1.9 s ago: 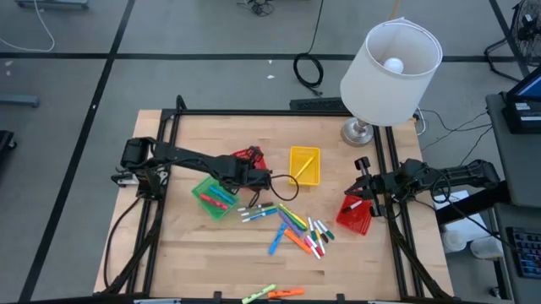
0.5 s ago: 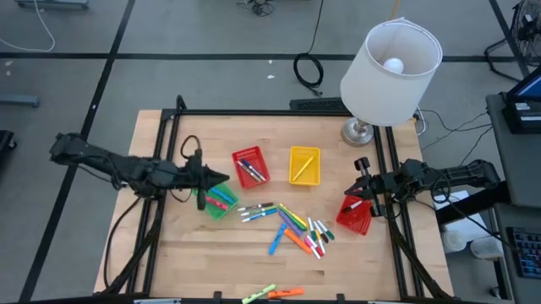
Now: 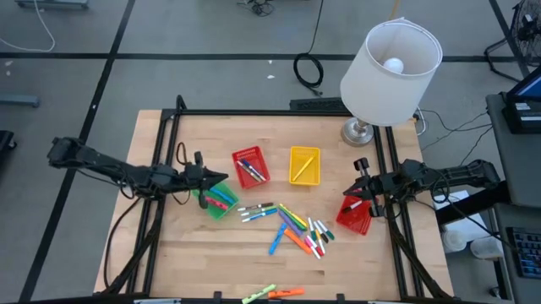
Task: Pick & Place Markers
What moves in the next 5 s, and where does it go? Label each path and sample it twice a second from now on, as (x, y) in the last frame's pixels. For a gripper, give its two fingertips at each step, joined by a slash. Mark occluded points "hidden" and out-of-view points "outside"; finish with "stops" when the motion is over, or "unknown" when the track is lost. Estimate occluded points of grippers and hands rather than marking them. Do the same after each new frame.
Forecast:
yellow pencil: (293, 215) (293, 215) (293, 215) (293, 215) (293, 215) (294, 214) (294, 211) (292, 205) (294, 201) (304, 182) (308, 172)
robot's left gripper: (228, 175)/(228, 175) (223, 168)/(223, 168) (221, 162)/(221, 163) stops
robot's right gripper: (347, 192)/(347, 192) (345, 195)/(345, 195) (308, 204)/(308, 204) (296, 220)/(296, 220) (295, 221)/(296, 213) (297, 220)/(298, 214) (301, 214)/(302, 210) (299, 206)/(299, 205) (295, 203)/(295, 202) (303, 171)/(304, 170) (306, 168)/(307, 168)

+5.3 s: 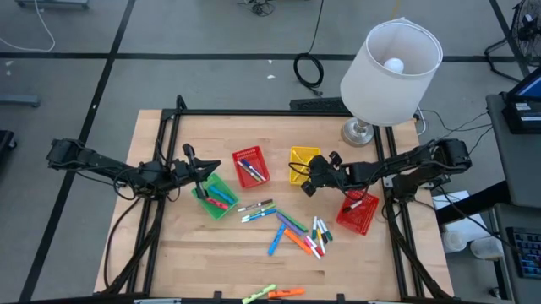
robot's right gripper: (306, 168)/(307, 166) (304, 168)/(307, 165) (305, 193)/(305, 193) (323, 229)/(323, 229) (326, 236)/(326, 234) (326, 230)/(328, 224) (326, 230)/(327, 226) (327, 230)/(327, 228) (321, 227)/(321, 226) (340, 207)/(340, 206) (359, 207)/(359, 206)

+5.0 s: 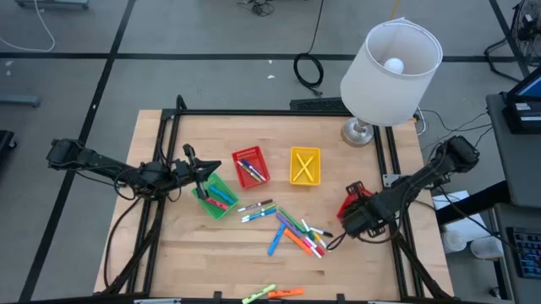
robot's left gripper: (220, 161)/(221, 162) (220, 161)/(221, 162) (221, 161)/(221, 163) (221, 161)/(221, 163) (221, 162)/(222, 163) (221, 159)/(222, 161) (221, 156)/(221, 158) (232, 170)/(233, 172) (260, 217)/(260, 218) (276, 232)/(277, 239) (275, 231)/(279, 243)
robot's right gripper: (359, 207)/(359, 206) (359, 211)/(357, 209) (358, 210)/(357, 206) (353, 210)/(353, 210) (367, 186)/(367, 186) (352, 196)/(352, 196) (344, 190)/(344, 190) stops

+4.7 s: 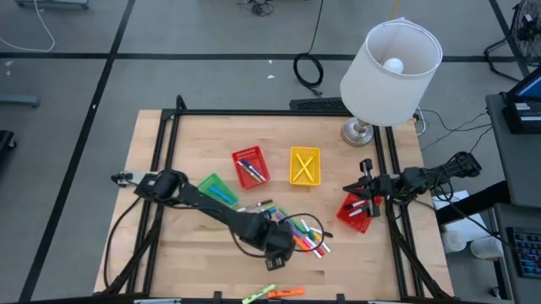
blue highlighter: hidden (276, 238) (273, 236) (275, 224) (236, 182) (213, 178) (217, 196) hidden hidden hidden hidden
robot's left gripper: (276, 235)/(279, 246) (276, 229)/(279, 239) (270, 233)/(271, 237) (275, 222)/(276, 225) (232, 162)/(234, 166) (192, 173)/(192, 176) (206, 186)/(204, 188) (216, 191)/(214, 193) (213, 192)/(211, 194) (215, 187)/(210, 199) (239, 200)/(238, 204)

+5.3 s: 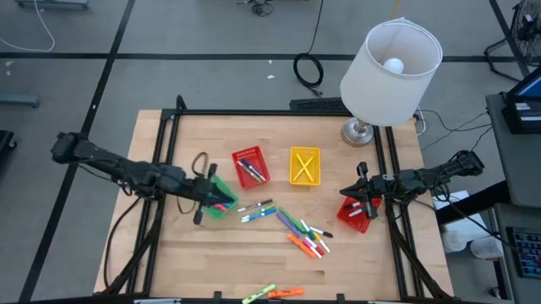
thin blue and white marker: (259, 215) (259, 215) (259, 215) (259, 215) (259, 215) (259, 215) (259, 217) (259, 221) (257, 225) (251, 218) (246, 186)
robot's left gripper: (234, 200)/(234, 200) (225, 190)/(225, 190) (225, 182)/(225, 184) stops
robot's right gripper: (341, 192)/(341, 192) (340, 192)/(340, 192) (323, 188)/(323, 188) (266, 207)/(266, 207) (259, 217)/(259, 211) (260, 220)/(259, 211) (263, 222)/(261, 215) (265, 226)/(263, 219) (264, 223)/(263, 222) (258, 220)/(258, 219) (251, 186)/(251, 185)

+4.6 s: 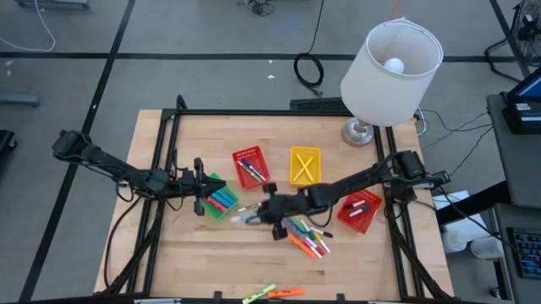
thin blue and white marker: (249, 216) (245, 182) (243, 164) (250, 160) (252, 164) (254, 169) stops
robot's right gripper: (255, 213)/(255, 212) (250, 181)/(250, 180) (248, 167)/(248, 166) (253, 163)/(254, 162) (253, 164)/(255, 161) (254, 161)/(255, 157) (303, 167)/(303, 166) (350, 180)/(350, 180) (351, 186)/(351, 186) (356, 190)/(356, 190) (355, 191)/(355, 191)

